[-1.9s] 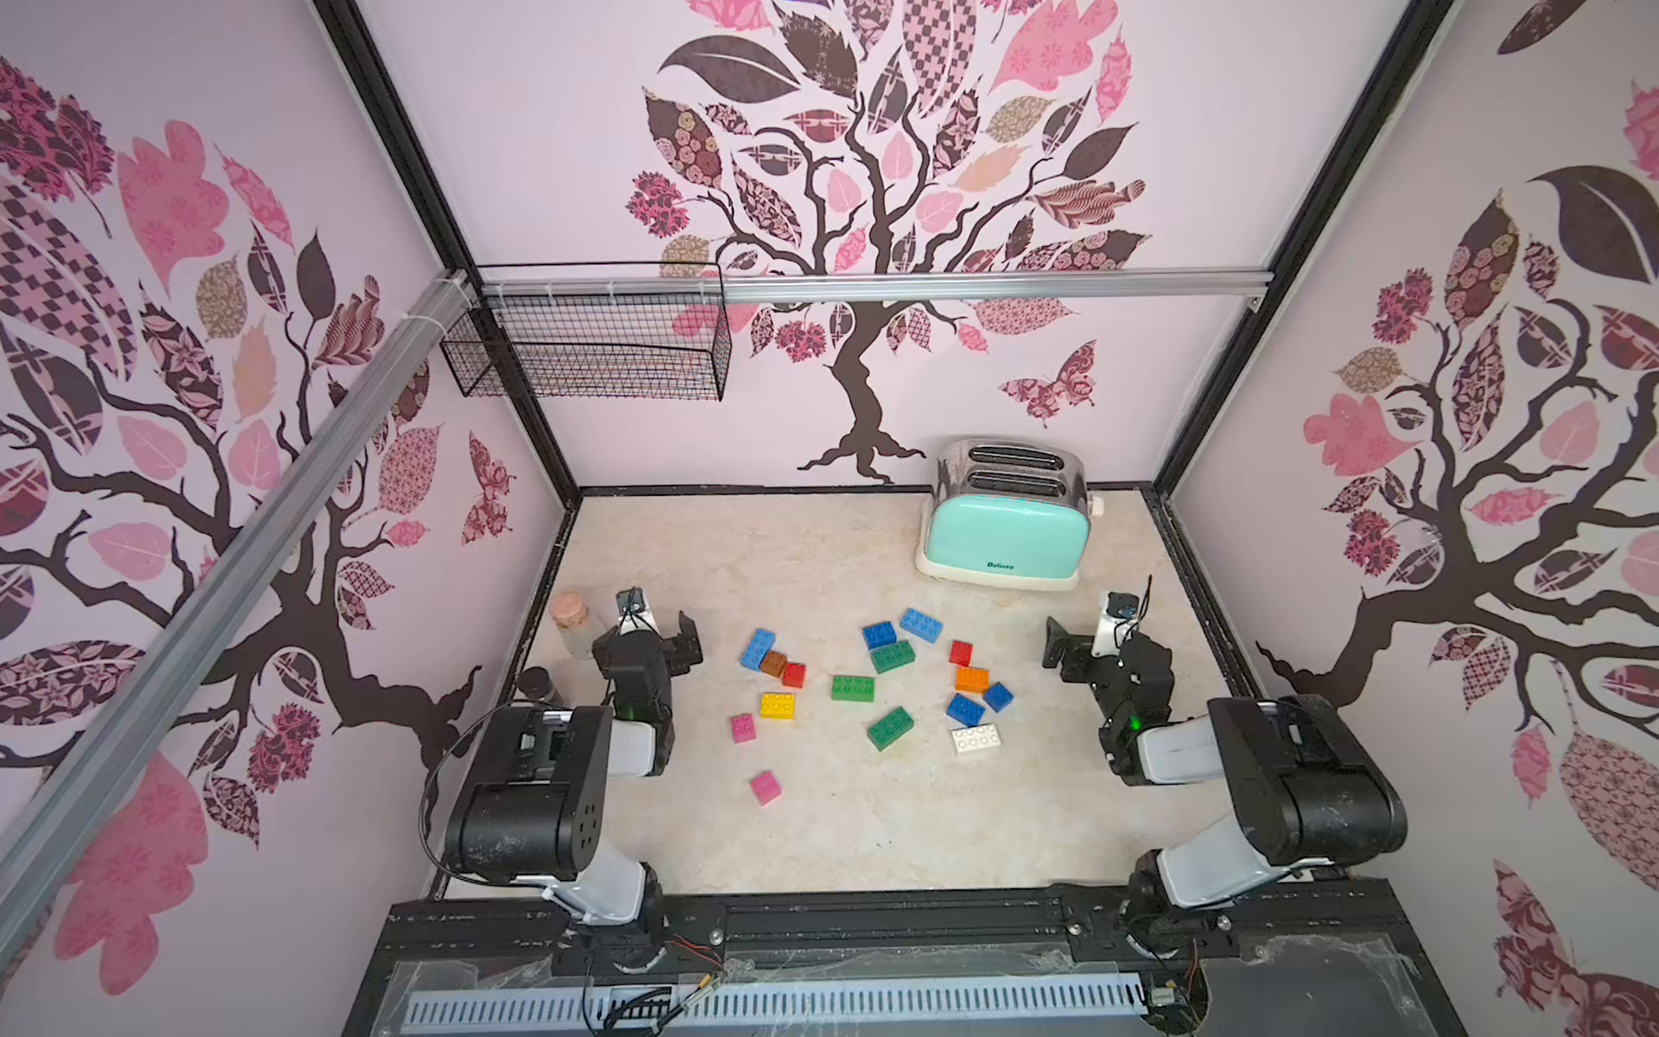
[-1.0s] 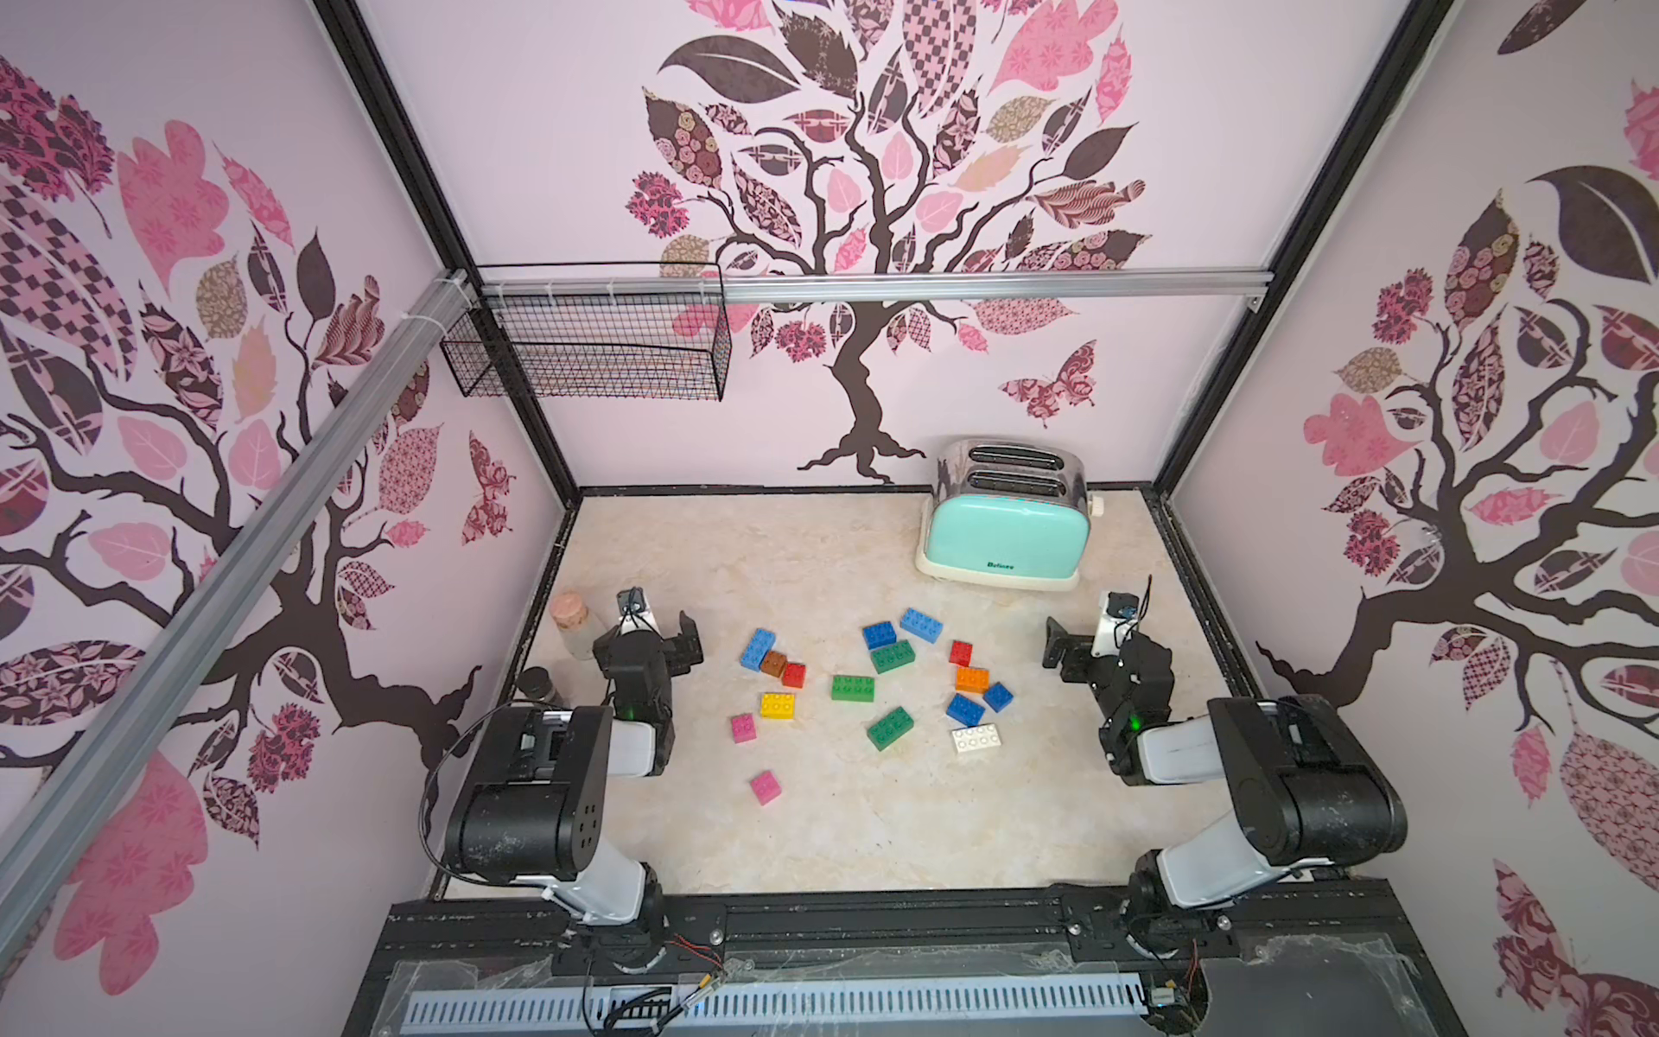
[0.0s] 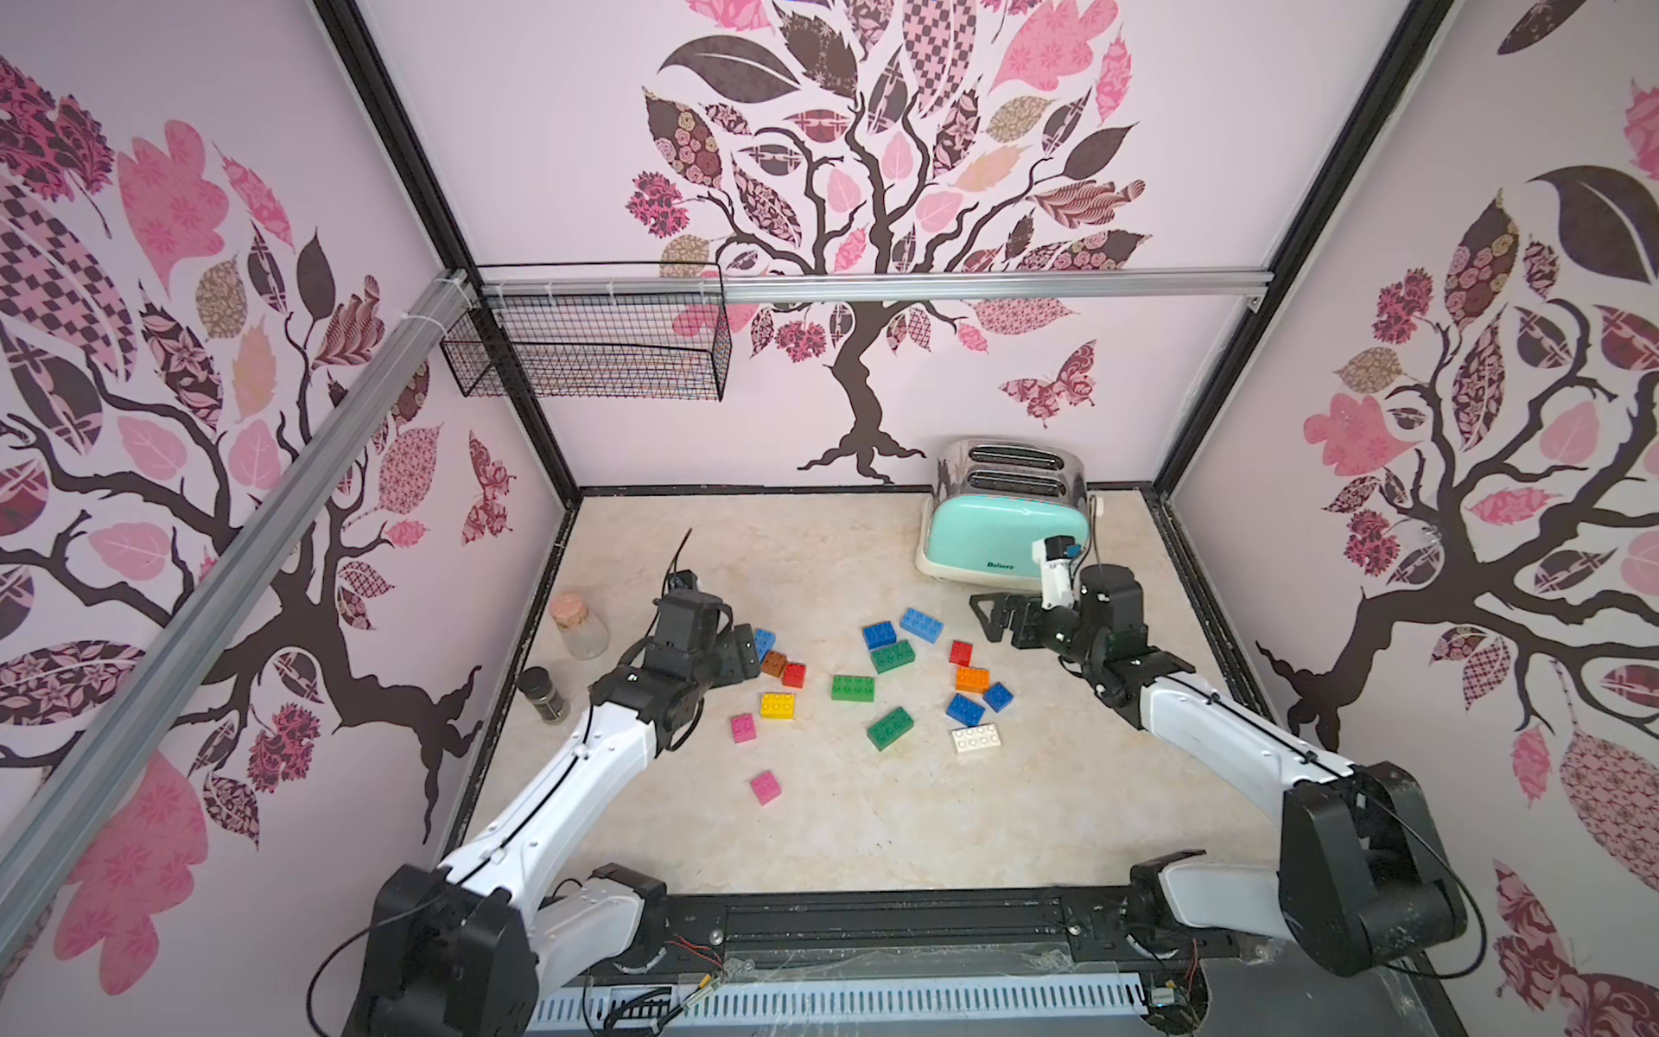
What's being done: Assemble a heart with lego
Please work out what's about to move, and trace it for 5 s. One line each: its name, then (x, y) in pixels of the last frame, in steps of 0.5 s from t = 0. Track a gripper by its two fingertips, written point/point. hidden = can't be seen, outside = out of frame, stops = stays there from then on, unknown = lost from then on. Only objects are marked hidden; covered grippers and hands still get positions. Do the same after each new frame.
small pink brick: (765, 786) hidden hidden hidden hidden hidden hidden hidden (835, 770) stops
left gripper: (752, 646)/(728, 638) (754, 708)/(752, 703) (756, 770)/(775, 769) (763, 807)/(793, 807) (781, 806)/(810, 805) (805, 794)/(833, 792) (827, 783)/(856, 780) (823, 787)/(860, 782) (785, 764)/(810, 748) (772, 758)/(794, 739) (766, 756)/(787, 737)
right gripper: (972, 599)/(1011, 601) (956, 626)/(993, 625) (939, 654)/(974, 649) (931, 669)/(964, 661) (931, 669)/(965, 662) (932, 670)/(966, 663) (933, 672)/(967, 664) (931, 680)/(963, 674) (885, 699)/(913, 716) (869, 697)/(888, 719) (862, 691)/(869, 714)

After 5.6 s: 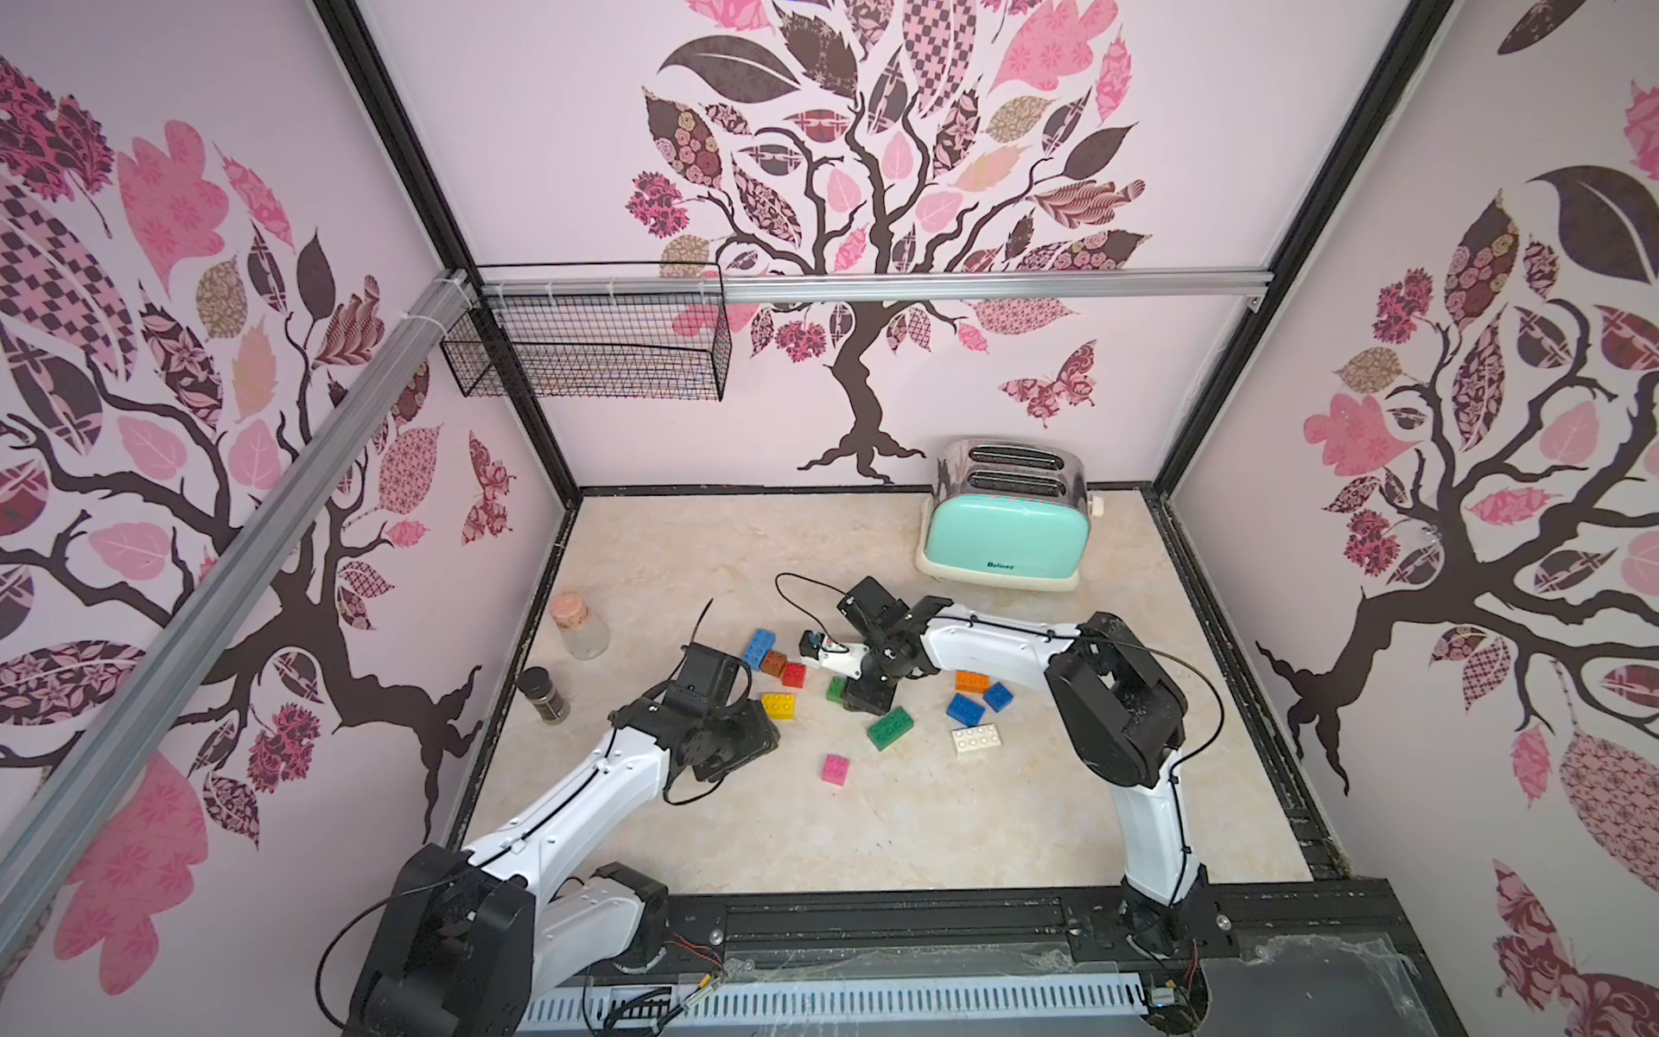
bright green brick: (848, 690) (848, 690) (848, 690) (834, 693) (852, 763) (845, 768) (840, 773) hidden hidden hidden hidden
left gripper: (759, 754)/(778, 734) (759, 754)/(778, 736) (759, 754)/(778, 736) (747, 744)/(759, 723) (746, 742)/(757, 721) (730, 748)/(745, 724) (713, 749)/(731, 723) stops
right gripper: (853, 684)/(848, 708) (853, 684)/(848, 708) (853, 684)/(848, 708) (841, 688)/(836, 711) (859, 758)/(851, 781) (853, 763)/(844, 787) (845, 767)/(835, 791) (835, 770)/(827, 793) stops

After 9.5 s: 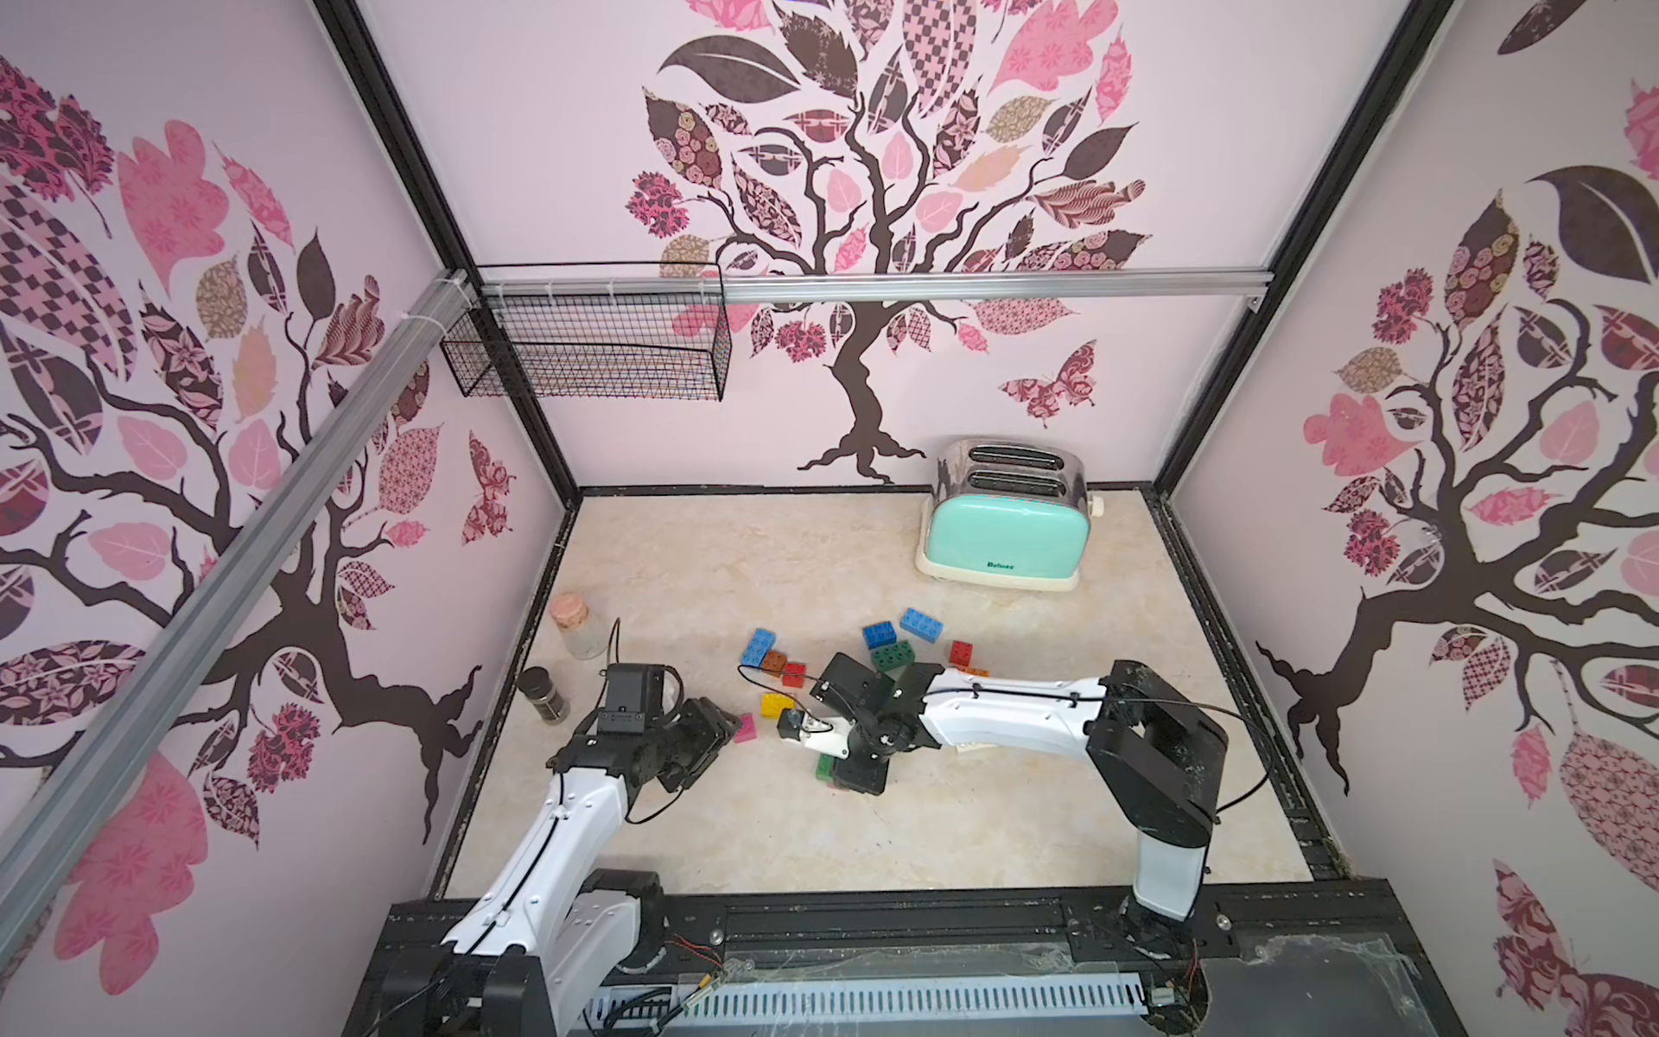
yellow brick: (778, 705) hidden hidden (778, 705) (778, 705) hidden hidden (853, 721) hidden hidden hidden
right gripper: (845, 760)/(837, 783) (836, 753)/(828, 776) (827, 746)/(819, 769) (804, 718)/(793, 744) (784, 696)/(775, 723) (791, 697)/(783, 720) (824, 703)/(816, 726) (853, 708)/(845, 731) (844, 704)/(837, 727) (839, 695)/(831, 718) (833, 695)/(825, 718)

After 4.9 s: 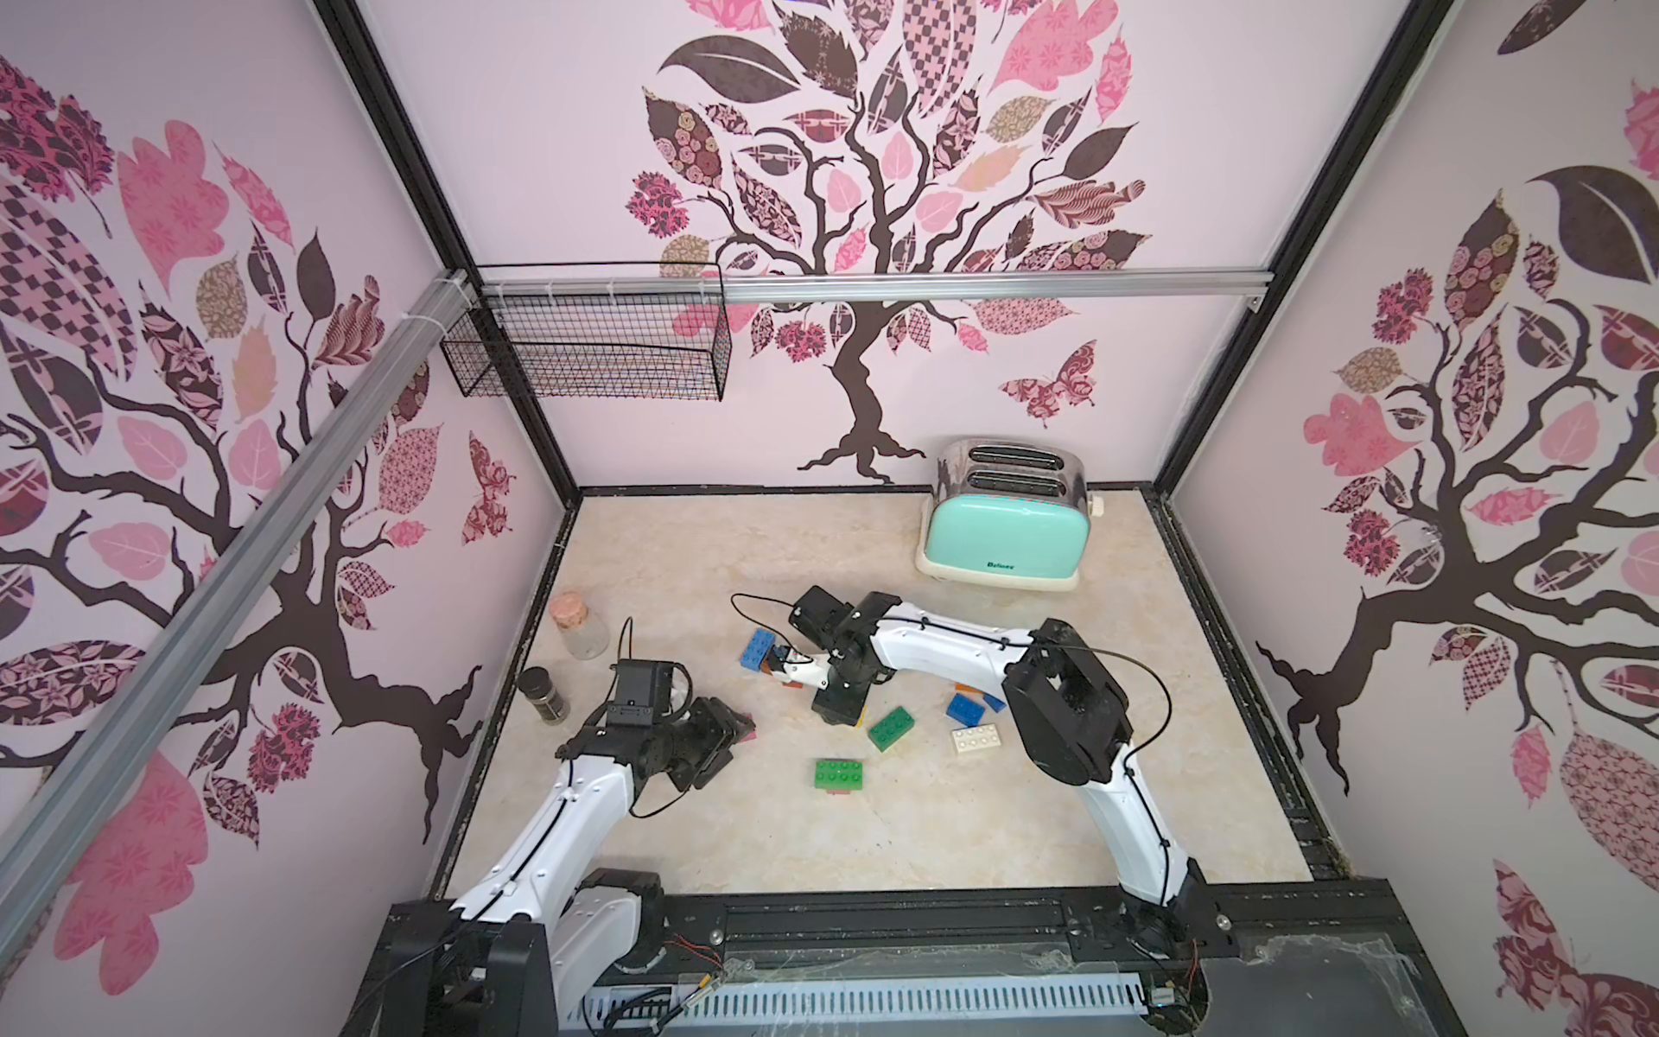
left gripper: (731, 754)/(752, 721) (731, 754)/(752, 721) (732, 755)/(752, 721) (745, 763)/(765, 733) (792, 778)/(812, 755) (809, 781)/(827, 765) stops
right gripper: (832, 695)/(824, 718) (836, 695)/(828, 718) (838, 694)/(830, 718) (844, 688)/(836, 712) (859, 710)/(851, 733) (875, 740)/(868, 763) (862, 752)/(857, 775) stops

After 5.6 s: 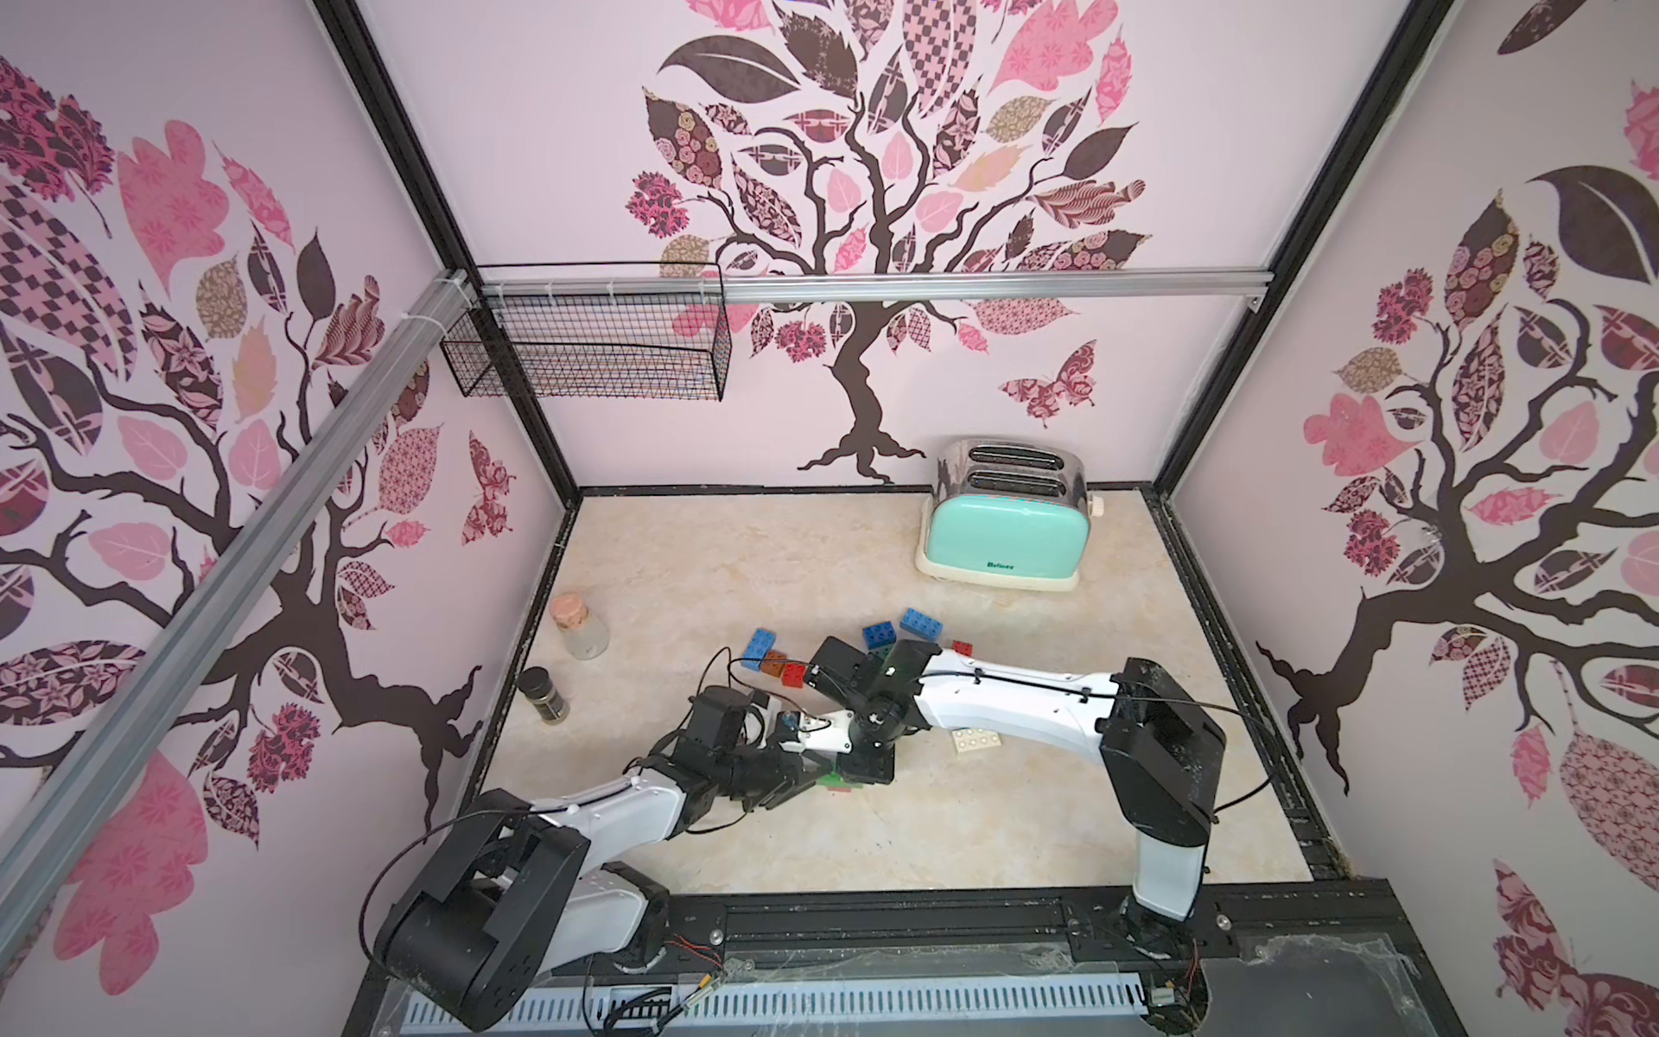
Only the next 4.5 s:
left gripper: (817, 783)/(829, 765) (814, 783)/(827, 765) (814, 783)/(827, 765) (810, 783)/(823, 765) (807, 784)/(820, 765) (800, 787)/(815, 763) (788, 767)/(814, 739) (775, 737)/(802, 717) (769, 724)/(794, 703) (765, 726)/(788, 705)
right gripper: (853, 754)/(848, 778) (851, 754)/(846, 778) (850, 759)/(845, 782) (848, 758)/(843, 781) (846, 759)/(841, 782) (845, 756)/(840, 781) (851, 725)/(871, 753) (869, 668)/(899, 699) (864, 640)/(889, 671) (858, 620)/(876, 648)

